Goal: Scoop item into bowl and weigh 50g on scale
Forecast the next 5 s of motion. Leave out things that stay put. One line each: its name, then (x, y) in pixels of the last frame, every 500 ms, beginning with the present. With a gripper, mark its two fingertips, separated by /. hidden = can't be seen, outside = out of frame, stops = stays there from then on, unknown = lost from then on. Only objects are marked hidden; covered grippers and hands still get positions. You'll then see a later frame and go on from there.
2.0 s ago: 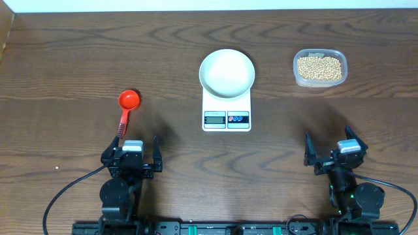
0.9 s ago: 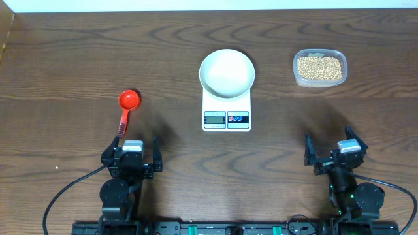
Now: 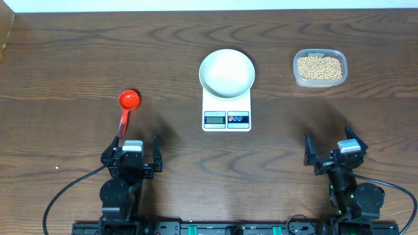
robot's left gripper: (119, 138)/(154, 139) (119, 138)/(154, 139) (119, 138)/(154, 139) (119, 138)/(154, 139) (119, 138)/(154, 139) (119, 138)/(154, 139) (119, 138)/(154, 139) (119, 138)/(154, 139) (117, 134)/(153, 135) (112, 94)/(150, 98) (112, 63)/(149, 66)

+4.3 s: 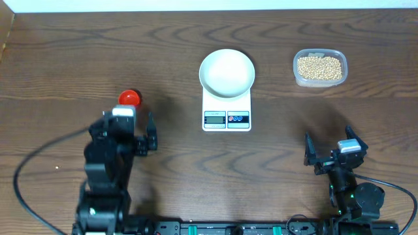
red measuring scoop: (127, 110) (127, 110) (127, 110) (127, 110) (127, 110) (127, 110) (127, 110) (127, 110) (128, 109) (129, 95) (131, 63)
robot's left gripper: (111, 113)/(149, 115) (113, 76)/(152, 81) (117, 63)/(153, 64) (103, 78)/(135, 77) (110, 93)/(133, 93) (112, 93)/(130, 94) (108, 94)/(125, 94) (115, 100)/(127, 101) (119, 101)/(126, 101) (120, 95)/(121, 95) (116, 62)/(116, 61)

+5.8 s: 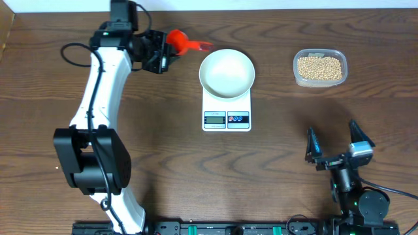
red measuring scoop: (185, 43) (190, 44) (196, 45) (198, 45) (199, 48) (200, 52) (200, 54) (201, 56) stops
robot's left gripper: (179, 54)/(179, 53) (194, 57)/(194, 56) (187, 56)/(188, 55) (186, 56)/(186, 55) (187, 59)/(187, 58) (191, 62)/(191, 61) (192, 68)/(192, 66) stops
robot's right gripper: (310, 128)/(348, 121) (305, 91)/(339, 78) (272, 27)/(288, 12) (244, 39)/(253, 31) (231, 42)/(241, 42) (222, 52)/(229, 53) (216, 57)/(221, 57) (216, 58)/(220, 58) (214, 59)/(218, 59) stops

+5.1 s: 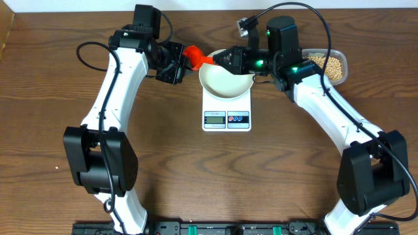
red measuring scoop: (201, 59) (201, 59) (201, 59) (205, 57) (263, 53) (322, 49) (364, 49) (380, 55) (381, 63) (373, 71) (366, 76)
robot's left gripper: (192, 70)/(192, 69) (192, 70)/(192, 69) (192, 70)/(192, 69) (189, 80)/(195, 59) (179, 66)/(195, 47) (176, 57)/(196, 40) (168, 52)/(189, 36) (160, 46)/(182, 30) (159, 46)/(181, 31) (167, 59)/(191, 47) (183, 74)/(209, 67)
robot's right gripper: (214, 59)/(217, 59) (214, 59)/(217, 59) (215, 60)/(216, 60) (219, 57)/(219, 57) (291, 35)/(291, 35) (363, 50)/(363, 50) (377, 55)/(377, 55) (400, 62)/(400, 62) (397, 68)/(397, 68) (386, 78)/(386, 78) (383, 81)/(383, 81)

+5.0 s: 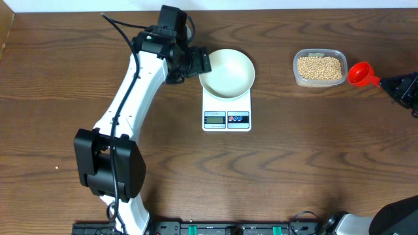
robot's left gripper: (183, 74)/(209, 67) (185, 93)/(208, 89) (180, 90)/(203, 88) (201, 112)/(218, 111) (225, 115)/(226, 115) (229, 118)/(230, 118) stops

